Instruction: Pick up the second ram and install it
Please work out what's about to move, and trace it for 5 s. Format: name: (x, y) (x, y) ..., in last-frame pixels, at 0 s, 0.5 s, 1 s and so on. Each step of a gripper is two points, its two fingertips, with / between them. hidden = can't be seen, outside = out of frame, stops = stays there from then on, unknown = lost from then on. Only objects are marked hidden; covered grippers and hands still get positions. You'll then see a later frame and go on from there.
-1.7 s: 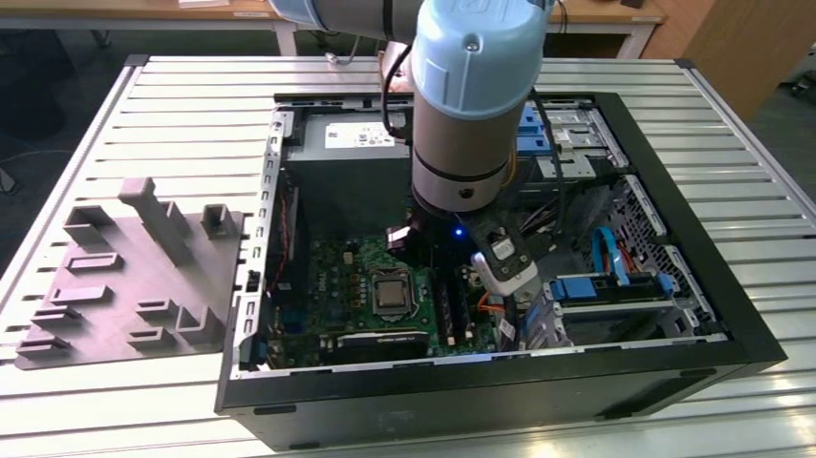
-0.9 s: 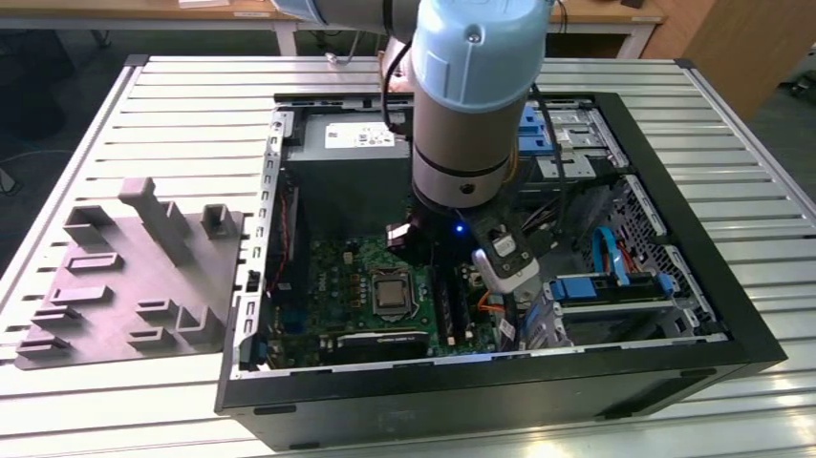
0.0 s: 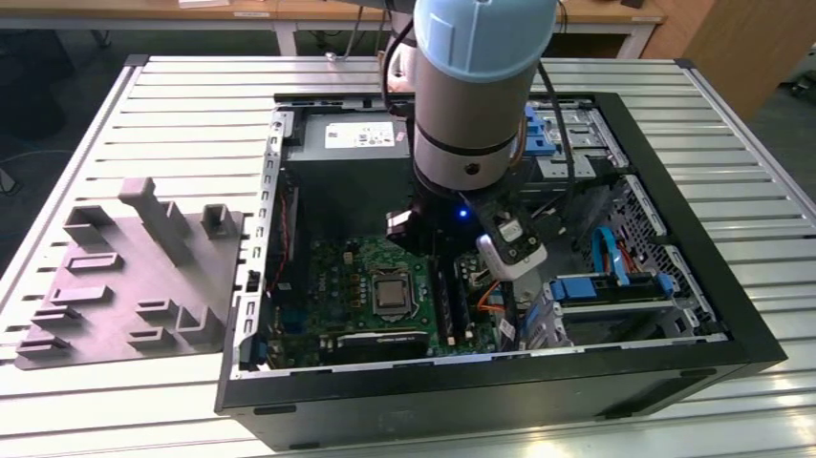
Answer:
gripper: (450, 270)/(443, 271) (450, 270)/(443, 271) (451, 270)/(443, 270) (447, 270)/(447, 270) (447, 269)/(447, 269) (447, 269)/(447, 269) (447, 268)/(447, 268) (446, 264)/(446, 265) (445, 259)/(445, 259) (444, 253)/(444, 253) (444, 249)/(443, 249)

